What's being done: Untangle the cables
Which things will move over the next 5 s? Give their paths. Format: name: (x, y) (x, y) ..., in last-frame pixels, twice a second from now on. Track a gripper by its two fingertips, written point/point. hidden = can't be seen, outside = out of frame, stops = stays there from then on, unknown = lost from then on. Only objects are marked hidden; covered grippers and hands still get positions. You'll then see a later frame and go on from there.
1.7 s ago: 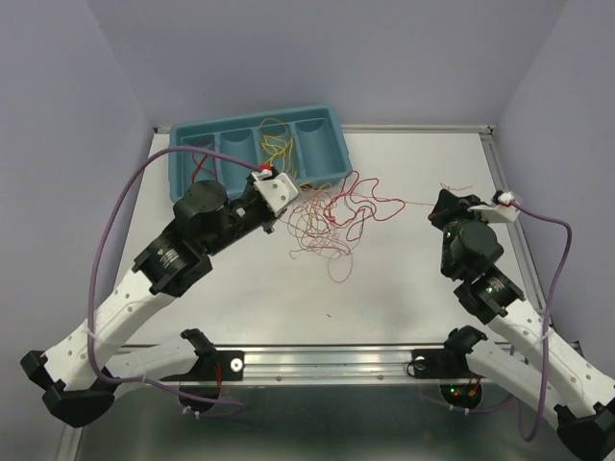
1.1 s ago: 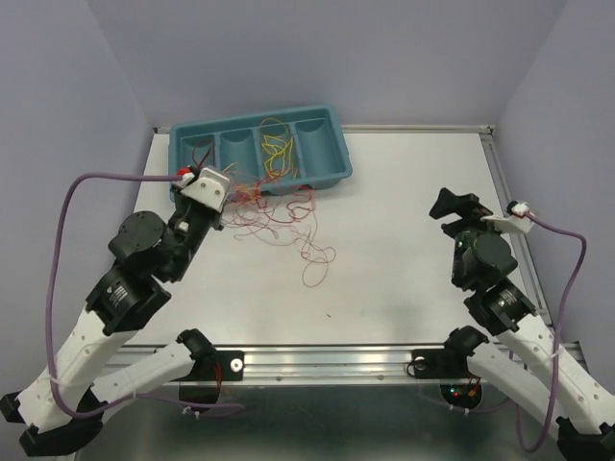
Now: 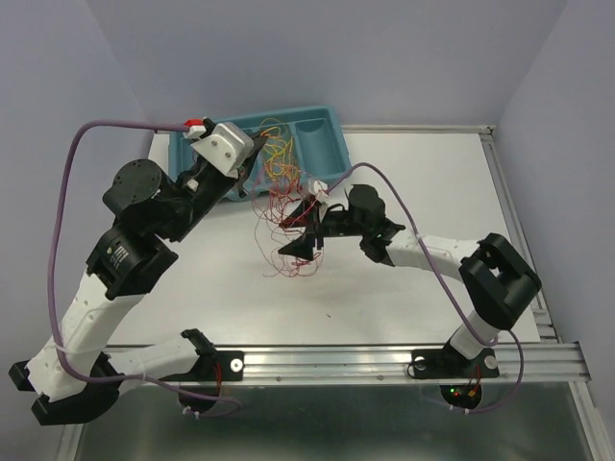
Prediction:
thick red cable: (286, 209) (273, 179) (257, 171) (261, 191) (260, 220) (299, 248) (334, 256) (336, 253) stops
thin pink cable: (286, 235) (321, 217) (345, 210) (358, 219) (391, 233) (424, 247) (408, 239) (383, 213) (368, 198) (362, 197) (360, 196)
thin pink cable: (291, 255) (337, 247) (367, 243) (376, 241) (406, 250) (436, 262) (421, 258) (396, 242) (390, 242) stops
thin orange and red cable tangle: (279, 187) (232, 157) (199, 142) (199, 165) (187, 198) (254, 229) (286, 252) (282, 256) stops
robot's left gripper: (267, 133)/(267, 133) (189, 70)/(189, 70) (125, 80)/(125, 80) (137, 88)/(137, 88) (104, 155)/(104, 155) (246, 171)/(246, 171) (282, 182)/(300, 208) (335, 167)/(349, 200) (359, 178)/(362, 212) (361, 187)/(361, 216) (360, 197)/(360, 197)
robot's right gripper: (279, 249)/(279, 228) (302, 179)/(302, 179) (389, 185)/(389, 185) (415, 188)/(415, 188) (478, 210)/(478, 210) (502, 222)/(502, 222) (427, 187)/(427, 187) (388, 125)/(388, 125) (363, 99)/(363, 99) stops

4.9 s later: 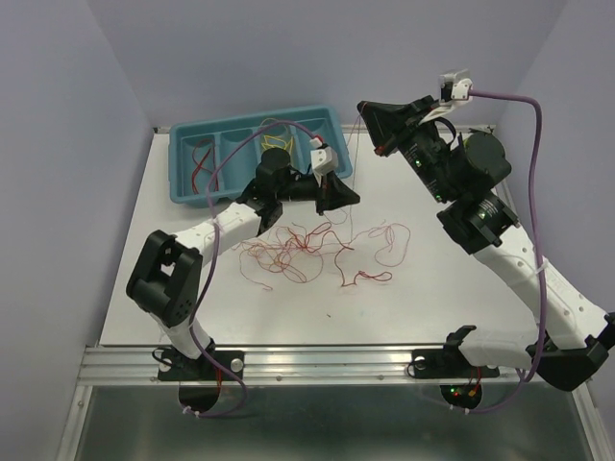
thick red cable: (339, 255) (339, 256) (339, 256) (339, 256) (339, 256) (339, 255) (332, 247) (325, 236) stops
thin pink cable: (358, 197) (366, 194) (368, 191) (361, 192) (356, 198) (354, 202) (356, 175) (334, 106) (267, 72) (222, 53) (218, 66)
thin orange and red cable tangle: (282, 256) (282, 256) (282, 256) (282, 256) (282, 256) (282, 256) (288, 254) (297, 251) stops
robot's left gripper: (360, 199)/(360, 199) (358, 189)/(365, 213) (350, 170)/(362, 200) (344, 157)/(348, 187) (360, 178)/(357, 209) (366, 198)/(366, 198) (364, 148)/(364, 148) (346, 74)/(346, 74) (219, 7)/(219, 7) outside (196, 20)/(196, 20)
robot's right gripper: (358, 102)/(358, 102) (393, 90)/(393, 90) (387, 93)/(387, 93) (351, 112)/(351, 112) (341, 116)/(341, 116) (360, 109)/(363, 108) (357, 202)/(386, 187) (311, 213)/(319, 205) (318, 212)/(335, 204) (322, 214)/(339, 207) (326, 214)/(342, 206)

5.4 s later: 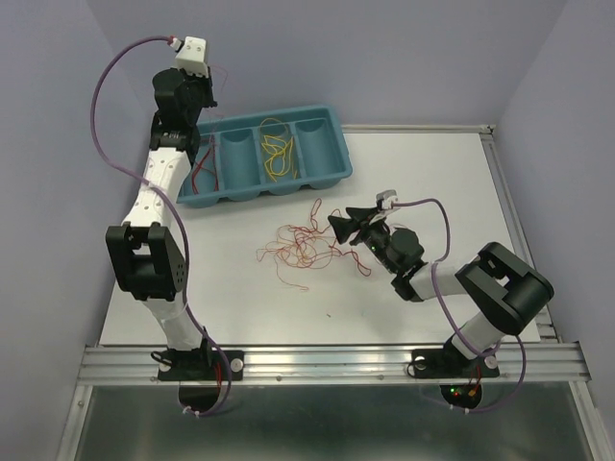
thin pink cable: (216, 104) (209, 69) (220, 67) (229, 82) (230, 123) (237, 146) (237, 144) (238, 155) (238, 165) stops
robot's left gripper: (209, 75)/(209, 75) (195, 27)/(195, 27) (200, 14)/(200, 14) (216, 38)/(216, 38) (216, 90)/(216, 90) (230, 127)/(230, 127) (234, 99)/(234, 99) (242, 123)/(242, 123) (235, 142)/(235, 142) (223, 151)/(250, 153) (238, 138)/(268, 149)

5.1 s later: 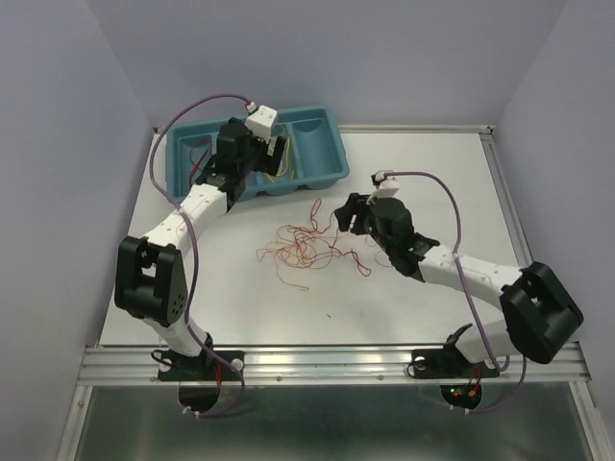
thin pink cable: (390, 243) (390, 243) (389, 240) (385, 229) (348, 181) (285, 64) (253, 95) (244, 106) (234, 134) (234, 155) (234, 165)
robot's left gripper: (247, 142)/(277, 155) (296, 178)/(318, 203) (301, 179)/(322, 205) (300, 177)/(322, 203) (228, 148)/(260, 158) (170, 142)/(207, 138) (159, 146)/(195, 138) stops
robot's right gripper: (336, 209)/(355, 208) (366, 245)/(397, 250) (373, 238)/(395, 245) (387, 225)/(387, 225) (341, 160)/(341, 160) (286, 55)/(286, 55) (255, 101)/(255, 101) (240, 92)/(240, 92) (237, 107)/(237, 107) (244, 150)/(244, 150) (235, 158)/(243, 156)

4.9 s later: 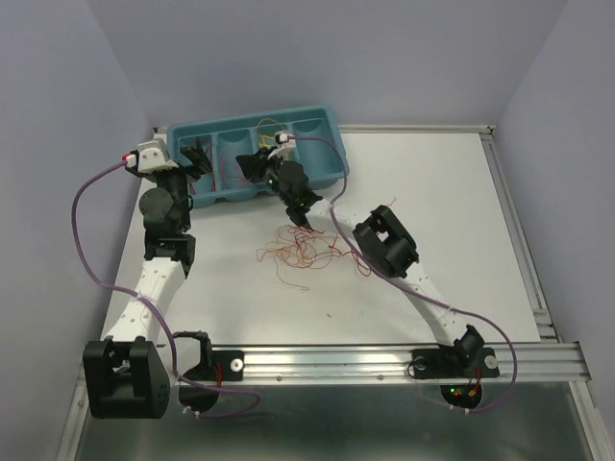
thick red cable: (330, 238) (330, 238) (330, 238) (330, 238) (330, 238) (350, 235) (373, 231) (386, 227) (384, 223) (389, 218) (414, 215)
thin orange and red cable tangle: (298, 251) (298, 251) (298, 251) (298, 251) (298, 251) (315, 251) (334, 251) (348, 250) (353, 247) (355, 244) (308, 231)
robot's left gripper: (160, 146)/(195, 138) (168, 143)/(204, 139) (275, 159)/(299, 181) (295, 182)/(313, 205) (292, 184)/(310, 207) (297, 177)/(314, 202) (311, 192)/(322, 218) (324, 222)/(328, 254) (354, 215)/(359, 250) (367, 230)/(367, 230) (320, 172)/(320, 172)
robot's right gripper: (238, 156)/(242, 156) (246, 170)/(260, 167) (307, 171)/(334, 170) (342, 218)/(367, 215) (348, 235)/(359, 231) (357, 207)/(357, 207) (383, 205)/(383, 205) (395, 195)/(395, 195) (389, 191)/(389, 191) (394, 188)/(394, 188) (437, 185)/(437, 185)

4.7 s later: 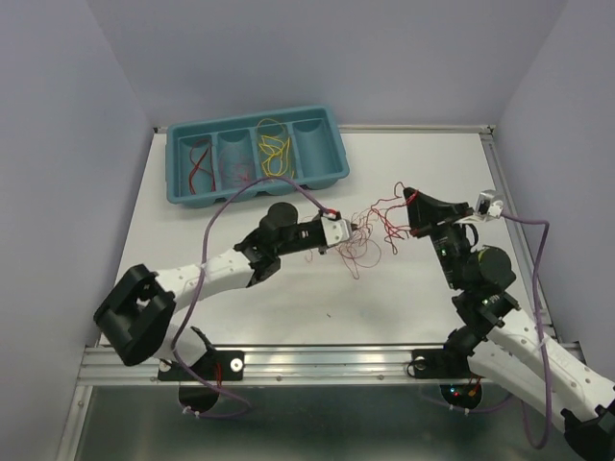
thick red cable: (393, 216) (428, 214) (455, 219) (369, 185) (329, 163) (301, 170) (313, 186) (300, 192) (305, 184) (314, 183) (306, 186)
thin orange and red cable tangle: (355, 242) (276, 224) (178, 242) (224, 263) (266, 271) (266, 272) (266, 267) stops
robot's left gripper: (357, 227)/(357, 227) (241, 155)/(241, 155) (168, 168)/(168, 168) (223, 190)/(223, 190) (271, 238)/(282, 269) (252, 197)/(273, 225) (262, 161)/(282, 196) (287, 159)/(295, 196) (300, 174)/(302, 211) (299, 171)/(307, 205) (281, 158)/(299, 191)
robot's right gripper: (407, 186)/(407, 186) (458, 195)/(458, 195) (467, 199)/(467, 199) (367, 151)/(367, 151) (338, 122)/(338, 122) (305, 141)/(305, 141) (299, 149)/(299, 149) (294, 159)/(294, 159) (300, 153)/(300, 153) (308, 149)/(308, 149) (307, 150)/(307, 150)

